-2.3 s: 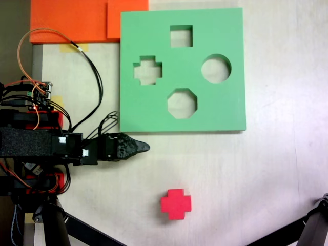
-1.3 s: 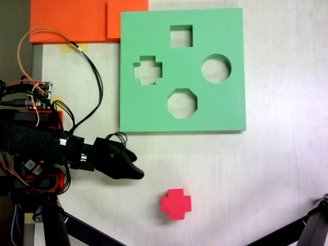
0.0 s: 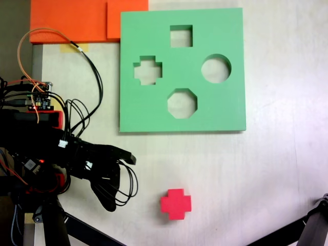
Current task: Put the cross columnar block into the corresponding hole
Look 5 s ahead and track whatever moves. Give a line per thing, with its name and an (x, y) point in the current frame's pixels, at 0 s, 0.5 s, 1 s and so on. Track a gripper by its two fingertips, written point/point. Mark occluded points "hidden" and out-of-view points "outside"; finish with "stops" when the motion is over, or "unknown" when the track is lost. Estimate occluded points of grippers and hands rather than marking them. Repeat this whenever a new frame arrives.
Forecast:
red cross-shaped block: (176, 204) (176, 204) (176, 204) (176, 204) (176, 204) (176, 204) (176, 204) (176, 205) (177, 206) (184, 207) (186, 209)
black robot gripper: (134, 162)/(113, 211) (148, 171)/(134, 221) (157, 176)/(146, 225) (163, 179)/(156, 227) (170, 182)/(165, 229) (173, 185)/(169, 231) (174, 186)/(171, 233) (175, 188)/(173, 234) (178, 188)/(176, 234) (186, 188)/(184, 229) (185, 187)/(181, 227)

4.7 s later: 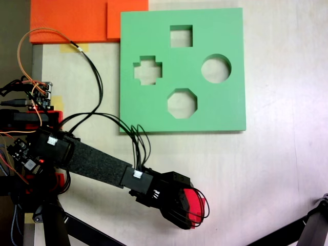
red cross-shaped block: (188, 208) (185, 209) (175, 202) (164, 195) (182, 182) (198, 163) (203, 133) (197, 97) (181, 90) (176, 83) (169, 73)
black robot gripper: (191, 188)/(188, 228) (181, 187)/(177, 226) (178, 180)/(174, 219) (176, 172)/(171, 212) (190, 159)/(185, 199) (204, 139)/(203, 178) (204, 109)/(211, 145) (194, 73)/(207, 108) (178, 67)/(192, 101) (175, 60)/(187, 96) (167, 51)/(179, 87)

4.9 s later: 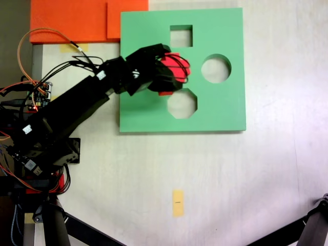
red cross-shaped block: (171, 73) (159, 74) (160, 69) (160, 64) (160, 61) (156, 60) (152, 61) (153, 61) (152, 61) (150, 62) (149, 65)
black robot gripper: (169, 51)/(181, 87) (157, 53)/(170, 87) (158, 47)/(171, 81) (159, 42)/(172, 76) (160, 39)/(171, 74) (156, 40)/(165, 76) (151, 42)/(155, 77) (150, 42)/(152, 78) (145, 42)/(146, 78) (140, 43)/(141, 79) (139, 46)/(140, 82)

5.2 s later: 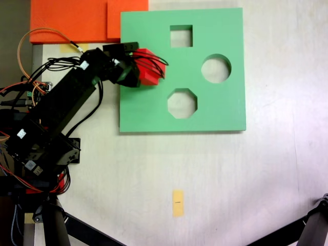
black robot gripper: (138, 47)/(139, 84) (137, 46)/(141, 84) (138, 46)/(143, 83) (138, 46)/(144, 83) (139, 48)/(144, 84) (134, 48)/(140, 85) (137, 48)/(143, 84) (140, 47)/(147, 83) (141, 47)/(148, 83) (144, 47)/(150, 84) (144, 47)/(153, 89)

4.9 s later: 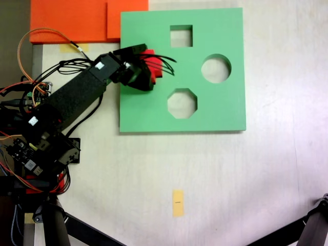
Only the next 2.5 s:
black robot gripper: (146, 48)/(152, 88) (140, 45)/(156, 91) (151, 102)/(167, 120) (151, 150)/(156, 153) (149, 156)/(152, 156) (148, 153)/(150, 153)

